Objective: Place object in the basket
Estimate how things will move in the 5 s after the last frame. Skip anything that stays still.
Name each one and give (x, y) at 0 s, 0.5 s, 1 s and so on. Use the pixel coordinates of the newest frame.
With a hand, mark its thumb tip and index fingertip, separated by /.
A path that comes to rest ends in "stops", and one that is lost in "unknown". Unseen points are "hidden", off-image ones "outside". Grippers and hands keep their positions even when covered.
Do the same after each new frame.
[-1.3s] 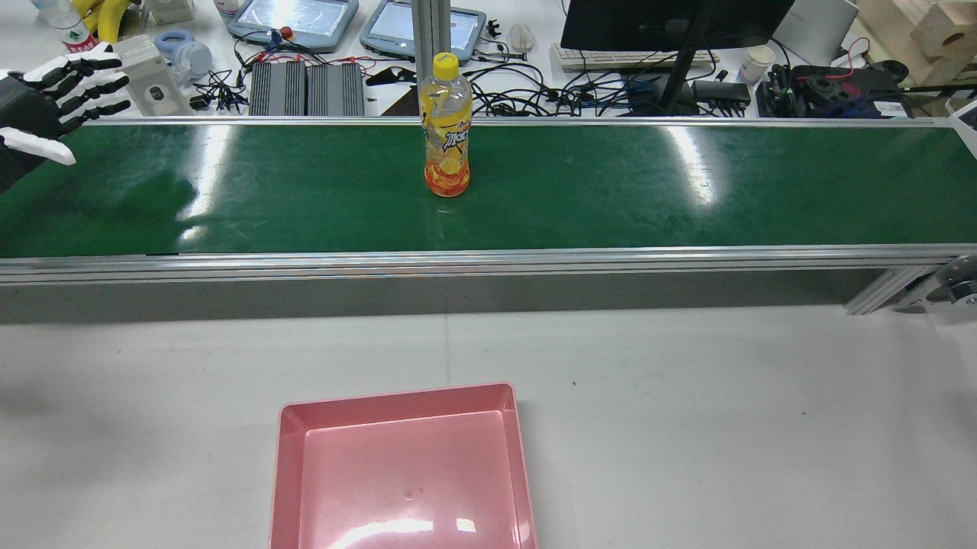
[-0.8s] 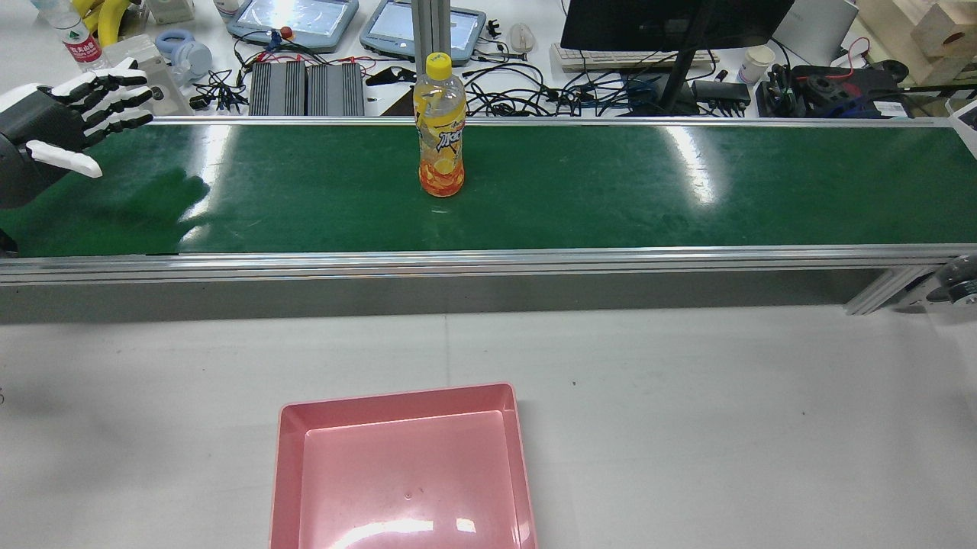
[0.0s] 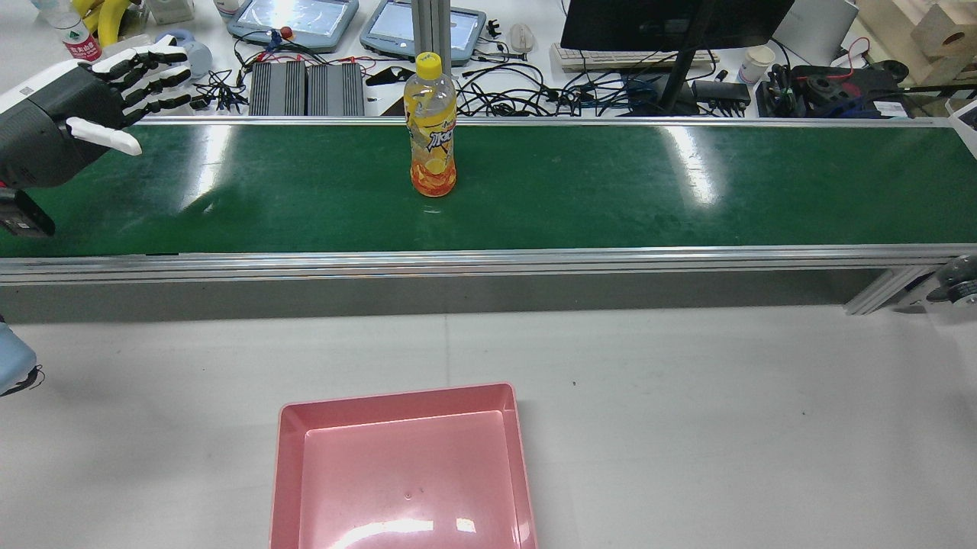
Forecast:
orange drink bottle with yellow cap: (430, 128) (424, 128) (418, 128) (412, 128) (407, 128) (402, 128) (397, 128) (391, 128) (385, 128) (379, 128) (373, 132)
black and white robot hand: (140, 149)/(186, 56) (169, 141)/(212, 41) (221, 158)/(259, 58) (251, 161)/(285, 63) (272, 158)/(303, 62) (303, 162)/(331, 68) (333, 166)/(358, 74) (357, 166)/(379, 76) (372, 163)/(390, 73) (384, 159)/(406, 74) (388, 147)/(407, 97)

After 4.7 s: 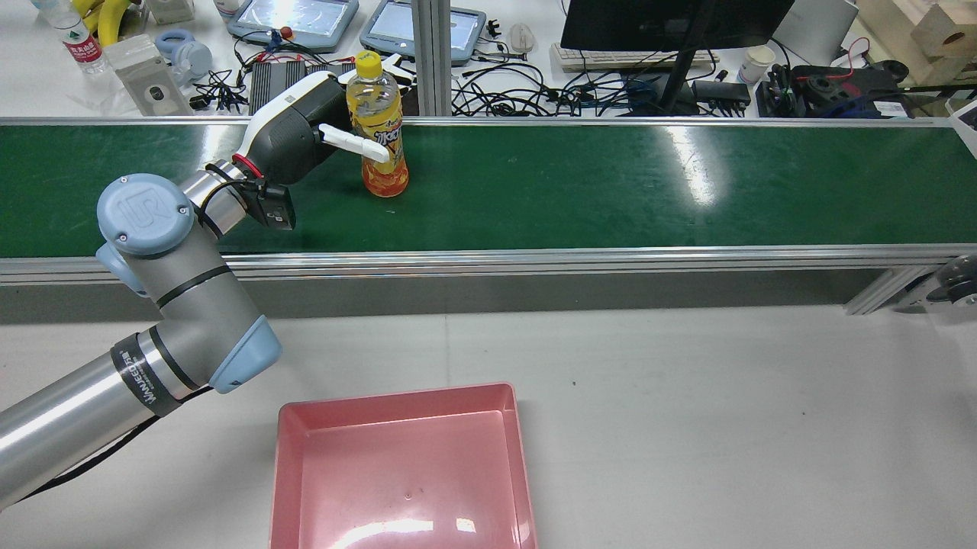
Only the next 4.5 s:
orange drink bottle with yellow cap: (377, 128) (371, 134) (378, 137) (385, 147) (386, 205) (406, 276) (393, 327) (366, 381) (342, 442) (321, 494)
black and white robot hand: (388, 157)/(412, 75) (388, 142)/(405, 109) (394, 144)/(414, 115) (401, 157)/(424, 126) (401, 218)/(430, 184) (421, 292)/(454, 256) (401, 350)/(455, 297) (374, 394)/(452, 309) (354, 435)/(454, 316) (337, 470)/(456, 322)

